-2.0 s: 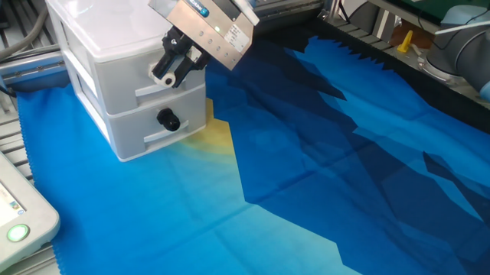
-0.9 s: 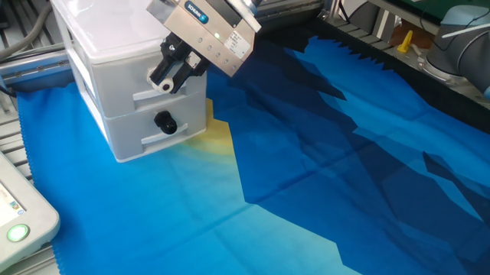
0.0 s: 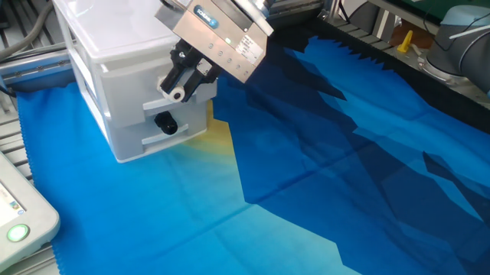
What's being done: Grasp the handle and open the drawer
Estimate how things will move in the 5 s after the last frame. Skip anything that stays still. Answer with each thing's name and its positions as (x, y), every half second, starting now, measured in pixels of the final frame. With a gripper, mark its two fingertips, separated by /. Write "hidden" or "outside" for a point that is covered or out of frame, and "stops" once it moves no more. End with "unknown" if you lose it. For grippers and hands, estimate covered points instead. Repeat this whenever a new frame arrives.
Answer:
white plastic drawer with white knob: (139, 63) (145, 67) (147, 69) (151, 70) (150, 69) (150, 70) (149, 69) (146, 66) (144, 64) stops
white plastic drawer cabinet: (130, 70) (134, 73) (136, 74) stops
gripper: (164, 89)/(160, 87) (169, 93)/(166, 90) (173, 95)/(169, 92) (181, 97)/(177, 95) (181, 97)/(177, 95) (178, 96)/(174, 93) (178, 96)/(175, 94) (177, 93)/(173, 91) (172, 87)/(168, 85) (171, 87)/(168, 85) (163, 92)/(159, 89)

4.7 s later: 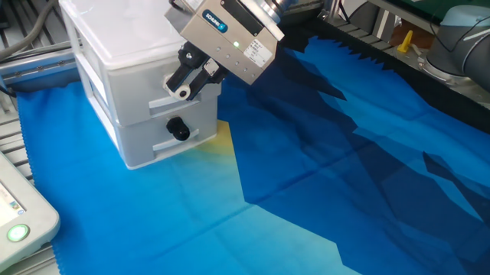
white plastic drawer with white knob: (143, 63) (142, 69) (143, 76) (150, 84) (159, 93) (164, 98) (171, 104) (177, 110) (184, 115) (188, 116) (192, 118)
white plastic drawer cabinet: (138, 75) (137, 77) (137, 79) (136, 80) (138, 81) (140, 83) (141, 85) (142, 86) stops
gripper: (170, 87)/(166, 85) (161, 94)/(157, 92) (165, 110)/(161, 108) (175, 120)/(171, 118) (187, 132)/(183, 130) (194, 139)/(190, 137) (201, 151)/(197, 150) (219, 159)/(215, 157) (228, 163)/(224, 161) (235, 164)/(231, 163) (244, 167)/(240, 165)

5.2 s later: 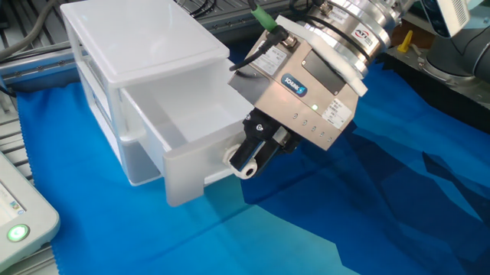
white plastic drawer with white knob: (192, 118) (191, 118) (190, 118) (192, 118) (192, 112) (192, 107) (193, 106) (202, 111) (206, 112) stops
white plastic drawer cabinet: (144, 88) (143, 88) (143, 88) (143, 87) (136, 82) (132, 78) (131, 76) (135, 75) stops
gripper: (244, 167)/(240, 166) (243, 167)/(238, 166) (241, 167)/(237, 165) (247, 169)/(243, 168) (244, 158)/(240, 157) (244, 150)/(241, 149) (255, 155)/(251, 155) (267, 164)/(263, 164) (271, 165)/(267, 165) stops

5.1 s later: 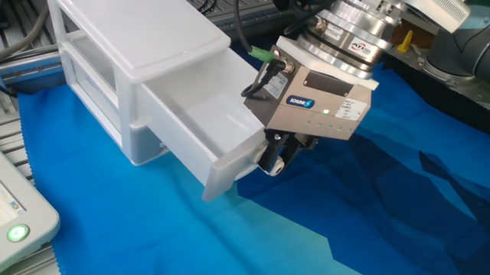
white plastic drawer with white knob: (208, 113) (212, 114) (215, 112) (218, 107) (221, 106) (222, 107) (214, 91) (212, 87) stops
white plastic drawer cabinet: (139, 74) (142, 73) (144, 72) (150, 68) (153, 66) (154, 66) (149, 61) stops
gripper: (274, 167)/(271, 167) (280, 169)/(276, 169) (281, 166)/(277, 166) (284, 159)/(280, 159) (287, 161)/(283, 161) (287, 162)/(283, 162) (311, 154)/(264, 162) (315, 149)/(259, 161) (310, 152)/(265, 161) (310, 153)/(253, 161) (316, 151)/(259, 158)

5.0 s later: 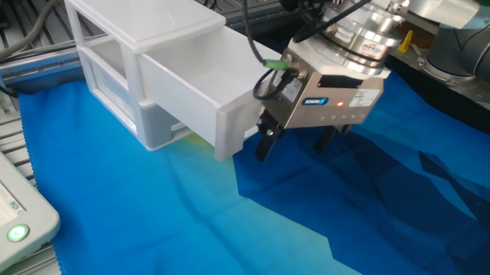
gripper: (317, 150)/(260, 157) (330, 130)/(274, 132) (353, 111)/(308, 107) (369, 106)/(317, 94) (354, 102)/(349, 100) (360, 99)/(356, 97) (372, 106)/(368, 104) (356, 101)/(352, 98) (350, 102)/(346, 100) (349, 110)/(345, 107) (340, 127)/(336, 124)

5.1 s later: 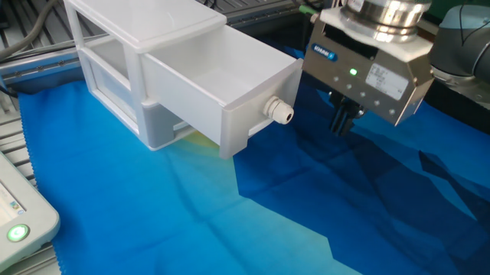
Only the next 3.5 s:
gripper: (339, 128)/(335, 126) (343, 128)/(339, 126) (346, 128)/(342, 126) (336, 133)/(332, 130) (342, 129)/(338, 127) (348, 125)/(344, 123) stops

